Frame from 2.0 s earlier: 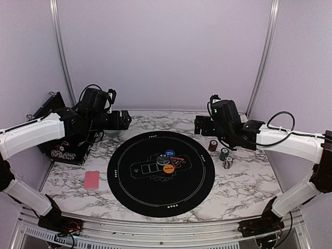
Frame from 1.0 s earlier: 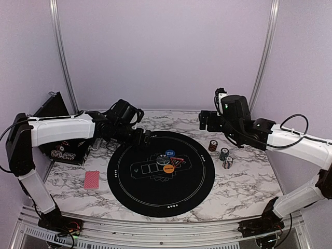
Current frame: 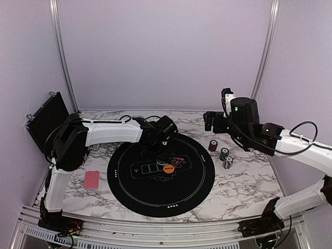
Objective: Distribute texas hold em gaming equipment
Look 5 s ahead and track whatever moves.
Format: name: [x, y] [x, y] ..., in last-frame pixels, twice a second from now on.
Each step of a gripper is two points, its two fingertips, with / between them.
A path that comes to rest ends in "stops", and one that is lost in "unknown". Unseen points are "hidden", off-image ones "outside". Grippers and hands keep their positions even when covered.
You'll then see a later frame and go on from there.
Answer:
clear round dealer button: [163, 160] [163, 160] [163, 160] [149, 164] [136, 168] [125, 171] stops
robot's left gripper: [154, 153]/[170, 160] [156, 157]/[169, 163] [157, 157]/[168, 162] [149, 159]/[160, 164] [126, 168]/[138, 173] [120, 168]/[132, 172] [114, 164]/[133, 171] [113, 145]/[133, 148] [109, 136]/[128, 138] [107, 136]/[126, 138] [106, 137]/[125, 139]
robot's right gripper: [204, 115]/[226, 115] [204, 116]/[226, 116] [204, 116]/[226, 116] [202, 117]/[223, 117] [193, 123]/[214, 122] [186, 124]/[206, 122] [177, 126]/[197, 123] [167, 146]/[182, 143] [164, 155]/[176, 151] [165, 157]/[175, 154] [163, 154]/[171, 152]

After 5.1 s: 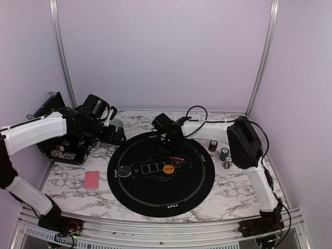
orange big blind button: [169, 169] [169, 169] [169, 169] [169, 169] [169, 169] [169, 169] [169, 169] [169, 171] [169, 172] [170, 178] [170, 189]
robot's right gripper: [162, 153]/[169, 151] [156, 145]/[164, 144] [154, 141]/[161, 140] [152, 139]/[160, 138] [151, 138]/[162, 136] [159, 140]/[170, 137] [158, 159]/[167, 155] [163, 168]/[172, 164] [162, 170]/[171, 166] [164, 176]/[171, 173] [165, 189]/[173, 186]

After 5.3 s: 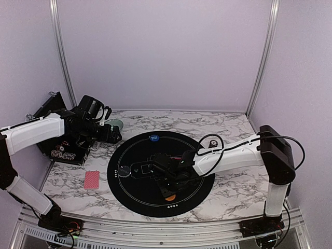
red and black triangular all-in marker: [177, 161] [177, 161] [177, 161] [177, 161] [177, 161] [180, 163] [184, 168] [189, 173] stops
robot's left gripper: [102, 137]/[121, 138] [103, 138]/[121, 139] [103, 138]/[121, 139] [103, 138]/[121, 139] [102, 138]/[121, 139] [102, 138]/[120, 139] [103, 133]/[122, 134] [109, 127]/[127, 127] [108, 128]/[126, 129] [104, 127]/[122, 129] [104, 127]/[122, 129]
robot's right gripper: [162, 194]/[170, 191] [162, 197]/[170, 194] [164, 195]/[173, 191] [164, 159]/[175, 155] [166, 152]/[176, 149] [170, 159]/[177, 155] [182, 168]/[189, 165] [185, 172]/[192, 168] [187, 142]/[196, 140] [205, 136]/[216, 135] [206, 143]/[219, 141]

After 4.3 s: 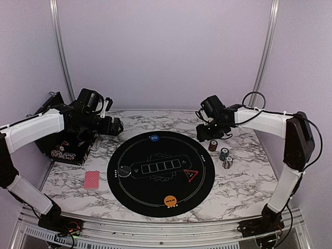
robot's right gripper: [198, 138]/[209, 136] [205, 140]/[218, 138] [206, 145]/[218, 143] [208, 145]/[218, 144] [209, 144]/[218, 143] [210, 144]/[217, 143] [210, 143]/[217, 142] [209, 141]/[216, 140] [194, 133]/[201, 131] [176, 132]/[182, 130] [168, 136]/[174, 134]

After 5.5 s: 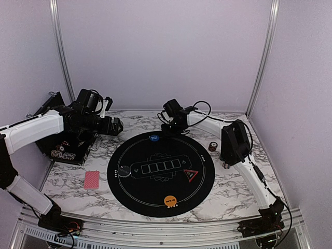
robot's right gripper: [163, 136]/[170, 135] [159, 135]/[170, 133] [165, 129]/[177, 126] [197, 136]/[210, 133] [208, 140]/[220, 138] [208, 147]/[219, 146] [209, 147]/[217, 146] [210, 147]/[216, 146] [209, 145]/[216, 144] [208, 145]/[214, 144] [199, 144]/[207, 142]

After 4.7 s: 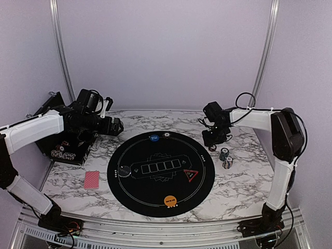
small stack of red-black poker chips: [209, 143] hidden hidden hidden hidden hidden hidden hidden hidden [186, 205] [186, 205]
robot's right gripper: [205, 145]/[212, 143] [195, 149]/[202, 147] [188, 175]/[196, 171] [186, 200]/[194, 195] [182, 205]/[190, 200] [181, 206]/[188, 202] [180, 207]/[189, 202] [178, 207]/[188, 201] [178, 202]/[190, 195] [187, 165]/[199, 161] [206, 143]/[216, 141]

